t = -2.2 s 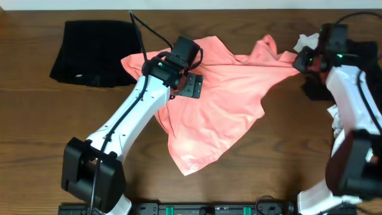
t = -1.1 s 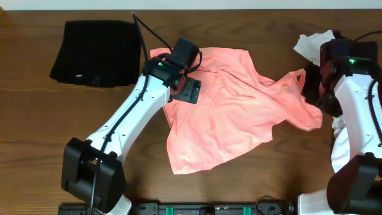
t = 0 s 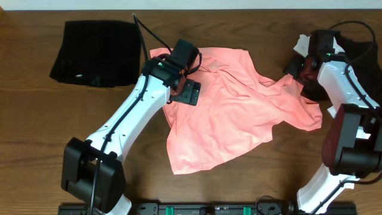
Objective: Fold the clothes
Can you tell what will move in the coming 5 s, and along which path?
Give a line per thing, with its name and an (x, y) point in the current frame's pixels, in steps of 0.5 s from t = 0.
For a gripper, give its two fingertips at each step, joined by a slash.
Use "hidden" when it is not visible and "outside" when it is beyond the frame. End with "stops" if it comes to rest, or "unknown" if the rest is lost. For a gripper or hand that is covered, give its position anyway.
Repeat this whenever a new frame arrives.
white garment: (346, 105) (346, 105) (346, 105) (346, 105) (346, 105) (346, 104) (347, 102) (349, 99) (351, 95) (353, 91) (353, 85)
crumpled black garment: (348, 72) (348, 72) (348, 72) (348, 72) (348, 72) (348, 71) (349, 69) (350, 64) (352, 59) (353, 55) (353, 53)
robot's left gripper: (165, 88)/(193, 96) (165, 88)/(192, 96) (165, 88)/(192, 96) (165, 88)/(192, 96) (165, 89)/(192, 97) (165, 89)/(192, 97) (165, 89)/(192, 97) (167, 86)/(194, 93) (166, 86)/(194, 92) (151, 70)/(179, 65) (162, 69)/(183, 63)
robot's right gripper: (287, 69)/(302, 79) (290, 67)/(294, 70) (302, 57)/(302, 57) (311, 51)/(333, 65) (329, 71)/(331, 72) (343, 82)/(343, 82) (348, 77)/(348, 77) (355, 58)/(355, 58) (351, 29)/(373, 47) (290, 26)/(317, 32) (263, 35)/(288, 36)

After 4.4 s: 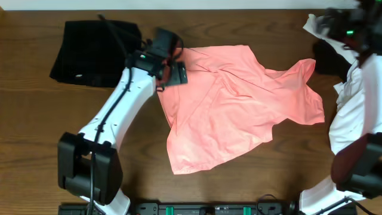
white garment: (353, 93) (353, 86) (353, 81) stops
robot's left gripper: (152, 77)/(180, 73) (159, 66)/(183, 59) (166, 65)/(185, 60) (157, 61)/(176, 55) (152, 57)/(170, 50) (154, 54)/(172, 47) (156, 57)/(173, 51) (153, 59)/(170, 52) (152, 60)/(170, 54) (151, 59)/(168, 53) (155, 55)/(166, 50)
robot's right gripper: (307, 19)/(335, 27) (265, 37)/(291, 39) (245, 35)/(267, 32) (237, 45)/(255, 42) (237, 50)/(250, 47) (237, 49)/(248, 47) (236, 53)/(247, 52) stops

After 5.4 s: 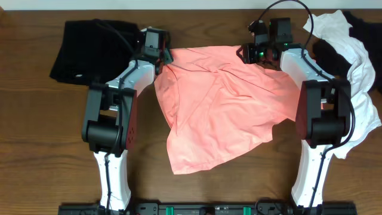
pink shirt: (229, 103) (229, 103) (229, 103) (228, 103) (229, 101) (232, 98) (232, 97) stops
robot's left gripper: (150, 56)/(165, 51) (149, 53)/(164, 47) (151, 53)/(163, 48) (157, 53)/(158, 52) (146, 49)/(146, 49) (144, 42)/(145, 42) (160, 37)/(166, 35) (164, 50)/(169, 49) (171, 63)/(177, 63) (182, 75)/(188, 77) (176, 81)/(190, 84)
robot's right gripper: (237, 52)/(247, 50) (237, 52)/(247, 50) (239, 50)/(246, 49) (242, 46)/(242, 46) (248, 38)/(248, 38) (264, 31)/(264, 31) (261, 28)/(261, 28) (253, 23)/(277, 19) (255, 42)/(279, 43) (242, 59)/(266, 60) (247, 58)/(271, 60)

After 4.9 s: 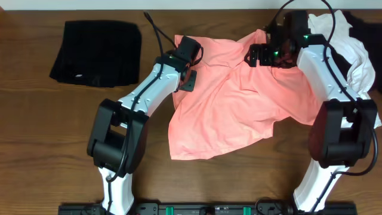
robot's left gripper: (175, 79)/(188, 82) (184, 84)/(197, 88) (182, 87)/(190, 90) (180, 85)/(180, 85) (152, 84)/(152, 84) (158, 66)/(175, 65) (167, 53)/(185, 55) (173, 58)/(189, 61) (183, 63)/(184, 63) (173, 63)/(173, 63) (147, 68)/(172, 65)

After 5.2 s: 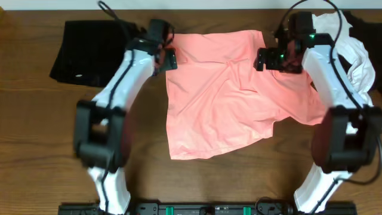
pink shirt: (229, 93) (229, 93) (229, 93) (229, 93) (229, 93) (229, 93) (221, 95) (216, 96) stops
robot's left gripper: (142, 64)/(169, 61) (140, 93)/(171, 90) (161, 120)/(191, 121) (184, 134)/(186, 134) (194, 130)/(195, 130) (192, 126)/(192, 126) (176, 126)/(176, 125) (165, 124)/(166, 124) stops
robot's right gripper: (256, 65)/(282, 68) (279, 89)/(311, 99) (285, 109)/(314, 121) (280, 106)/(307, 116) (277, 105)/(303, 115) (276, 106)/(303, 115) (275, 106)/(301, 115) (276, 109)/(302, 119) (290, 111)/(316, 125) (291, 120)/(307, 129) (304, 128)/(304, 128)

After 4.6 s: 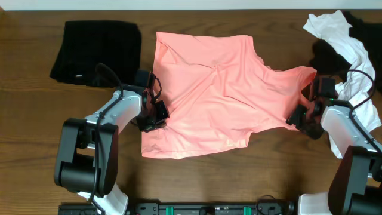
robot's left gripper: (165, 124)/(166, 124) (165, 124)/(166, 124) (165, 125)/(166, 124) (153, 127)/(153, 126) (142, 130)/(145, 129) (131, 149)/(134, 147) (120, 160)/(123, 152) (134, 160)/(134, 151) (143, 159)/(144, 152) (140, 164)/(143, 157) (141, 162)/(142, 158)
robot's right gripper: (292, 121)/(306, 130) (306, 129)/(306, 129) (306, 129)/(316, 137) (305, 117)/(326, 133) (305, 121)/(326, 136) (312, 124)/(331, 144) (313, 126)/(316, 146) (307, 121)/(309, 139) (302, 119)/(305, 136) (301, 123)/(304, 136) (302, 128)/(303, 132)

